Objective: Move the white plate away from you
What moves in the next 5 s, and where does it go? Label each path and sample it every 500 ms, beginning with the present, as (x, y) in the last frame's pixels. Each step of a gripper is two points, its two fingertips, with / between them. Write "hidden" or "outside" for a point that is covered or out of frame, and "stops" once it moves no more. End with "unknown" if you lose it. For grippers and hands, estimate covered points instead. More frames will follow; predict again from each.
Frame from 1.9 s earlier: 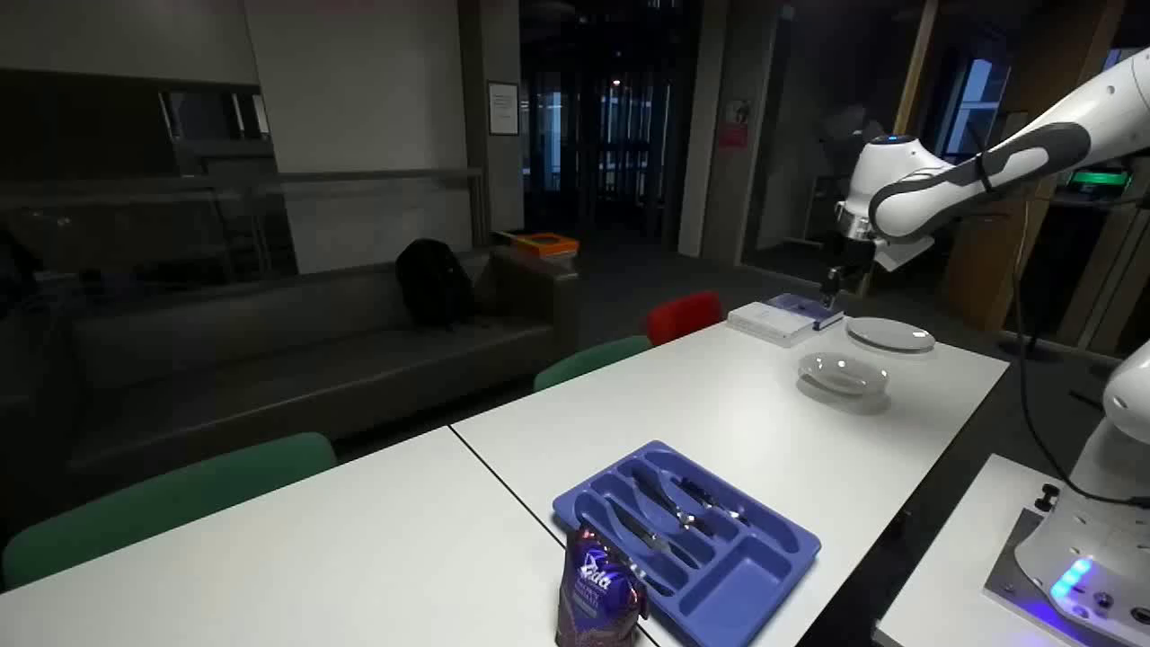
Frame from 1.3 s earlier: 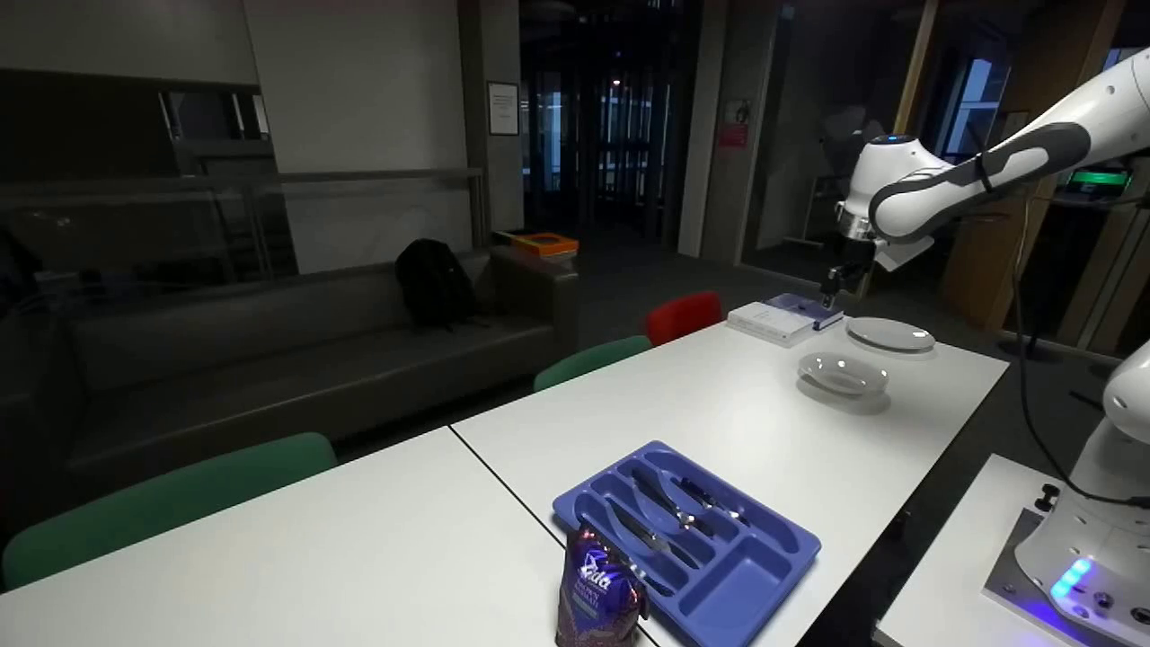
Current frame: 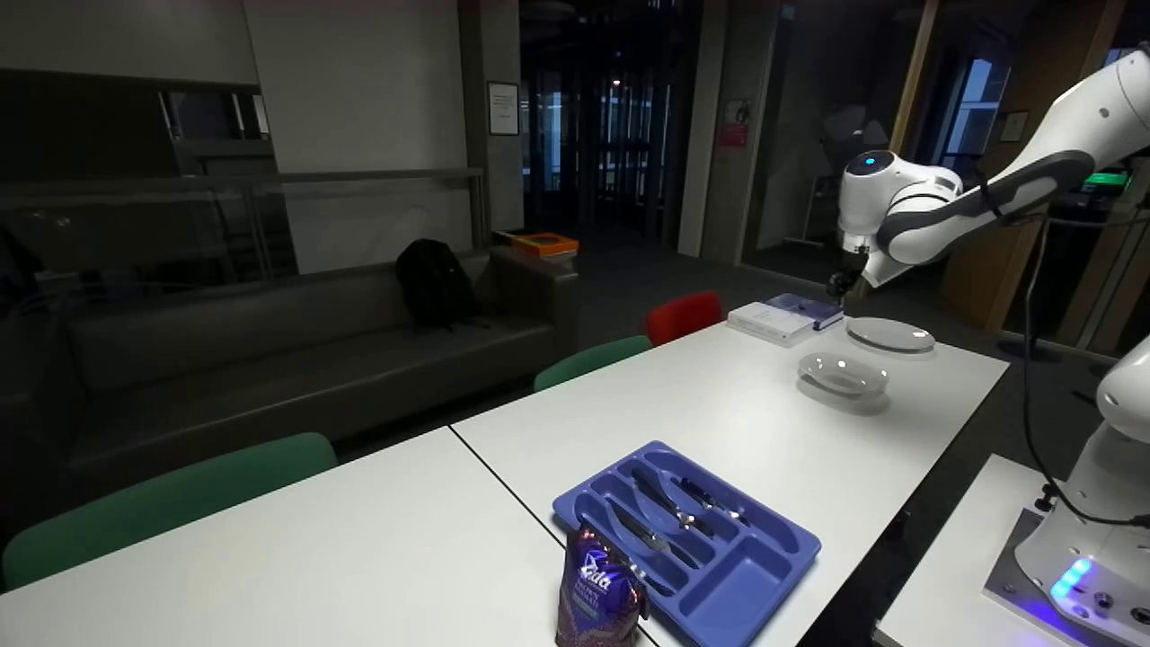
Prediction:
gripper: (871, 283)/(839, 302) (872, 285)/(839, 305) (872, 285)/(839, 305) (872, 285)/(839, 305) (868, 297)/(835, 317) (852, 304)/(823, 326) (835, 307)/(808, 329) (820, 320)/(796, 343) (818, 337)/(796, 361) stops

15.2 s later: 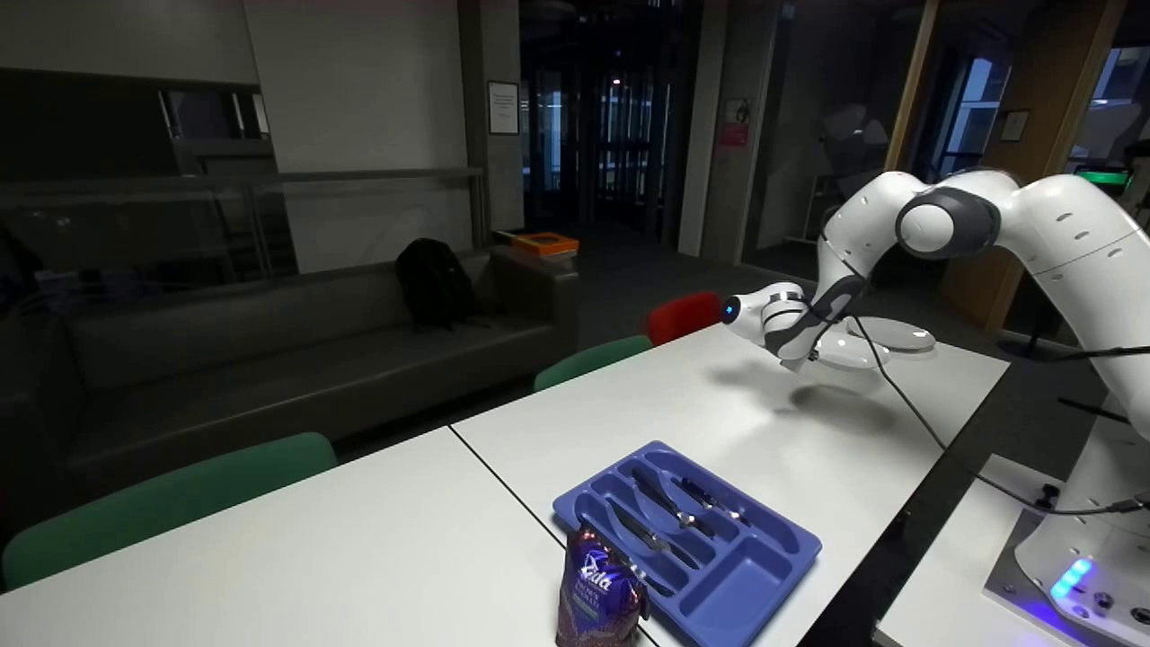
white deep plate: (846, 352) (828, 347) (808, 348) (785, 356) (766, 366) (756, 369) (747, 372) stops
gripper: (814, 355)/(813, 357) (798, 349)/(796, 351) (778, 350)/(777, 352) (759, 356)/(758, 358) (741, 372)/(740, 374) (729, 376)/(728, 379) (725, 374)/(724, 376) (726, 376)/(724, 378) (724, 377)/(723, 379) (725, 369)/(717, 384) (723, 357)/(707, 384)

